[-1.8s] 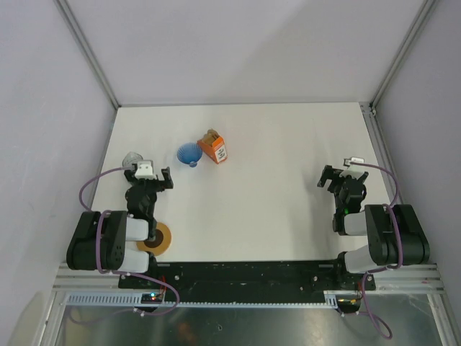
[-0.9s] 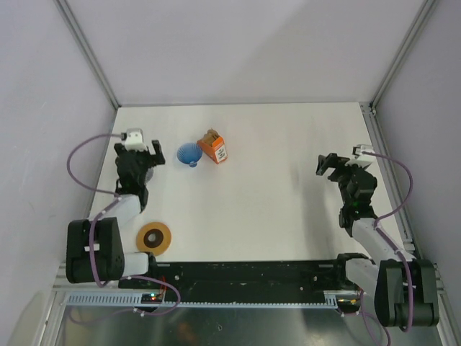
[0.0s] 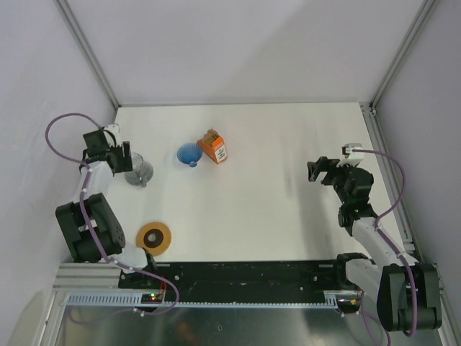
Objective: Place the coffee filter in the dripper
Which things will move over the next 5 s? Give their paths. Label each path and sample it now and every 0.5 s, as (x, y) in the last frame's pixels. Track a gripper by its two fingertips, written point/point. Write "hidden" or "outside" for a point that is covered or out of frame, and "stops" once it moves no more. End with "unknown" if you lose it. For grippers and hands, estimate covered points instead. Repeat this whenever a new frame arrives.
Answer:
glass carafe: (138, 170) (138, 170) (140, 169) (172, 164) (229, 194) (242, 205) (250, 211) stops
robot's left gripper: (111, 167)/(129, 165) (120, 169)/(129, 167) (127, 168)/(127, 168) (138, 146)/(138, 146) (229, 181)/(229, 181) (252, 196)/(252, 196) (253, 197)/(253, 202) (245, 170)/(250, 191) (149, 167)/(165, 181) (147, 224)/(153, 238) (149, 226)/(153, 235)

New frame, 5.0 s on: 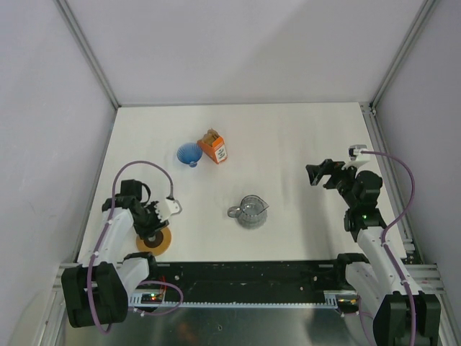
wooden dripper ring: (154, 238) (157, 236) (188, 204) (239, 208) (249, 205) stops
robot's left gripper: (149, 226)/(153, 235) (155, 231)/(155, 231) (186, 198)/(186, 198) (240, 201)/(240, 201) (252, 196)/(252, 196) (254, 198)/(254, 198) (252, 196)/(252, 197) (252, 193)/(252, 201) (250, 183)/(252, 196) (193, 132)/(207, 142) (158, 140)/(174, 143)

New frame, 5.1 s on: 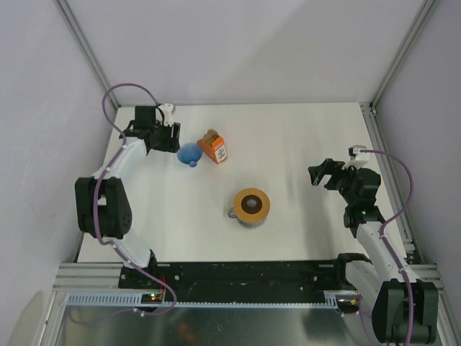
blue cone dripper: (189, 154) (189, 154) (190, 151) (186, 154) (212, 168) (244, 180) (251, 188) stops
robot's left gripper: (164, 144)/(179, 147) (175, 150)/(183, 151) (183, 149)/(183, 149) (178, 152)/(178, 152) (205, 160)/(205, 160) (242, 170)/(242, 170) (249, 181)/(249, 181) (250, 182)/(250, 182) (246, 186)/(246, 186) stops
robot's right gripper: (310, 167)/(331, 168) (311, 167)/(332, 169) (312, 167)/(332, 169) (299, 158)/(319, 157) (251, 162)/(272, 154) (248, 181)/(264, 173) (261, 184)/(266, 182) (263, 183)/(263, 183) (259, 188)/(259, 188) stops

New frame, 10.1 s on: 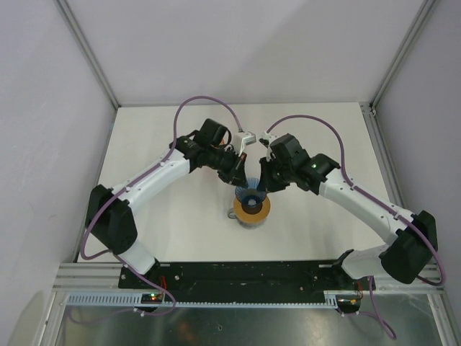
robot's left gripper: (248, 188)/(248, 188) (248, 187)/(248, 187) (247, 187)/(247, 187) (248, 190)/(248, 190) (248, 189)/(248, 189) (248, 186)/(252, 190) (248, 172)/(254, 179) (238, 161)/(245, 167) (229, 151)/(237, 157) (213, 130)/(221, 141) (203, 115)/(205, 123)
robot's right gripper: (260, 189)/(260, 189) (260, 188)/(260, 188) (259, 189)/(259, 189) (260, 191)/(260, 191) (260, 191)/(260, 191) (260, 189)/(263, 188) (260, 191)/(268, 189) (257, 190)/(261, 189) (253, 189)/(263, 186) (258, 177)/(272, 170) (256, 184)/(270, 178)

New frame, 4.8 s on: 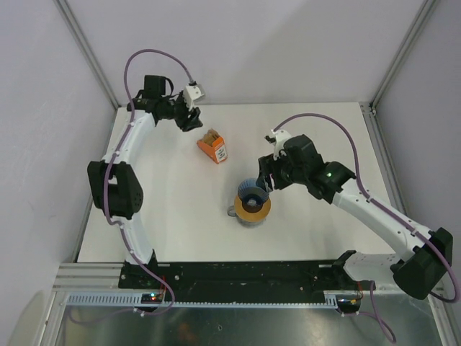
robot's left gripper: (199, 114)/(204, 125) (208, 121)/(209, 129) (204, 119)/(206, 131) (199, 134)/(199, 147) (207, 142)/(206, 147) (211, 148)/(211, 148) (215, 148)/(215, 148) (215, 151)/(216, 153) (213, 147)/(217, 153) (208, 133)/(213, 142) (208, 134)/(210, 139)
robot's right gripper: (257, 183)/(271, 176) (255, 185)/(269, 178) (254, 172)/(268, 165) (251, 176)/(265, 169) (251, 177)/(265, 170) (252, 180)/(266, 172) (251, 181)/(266, 173) (250, 181)/(265, 174) (250, 182)/(264, 174) (248, 184)/(263, 176) (248, 186)/(262, 177)

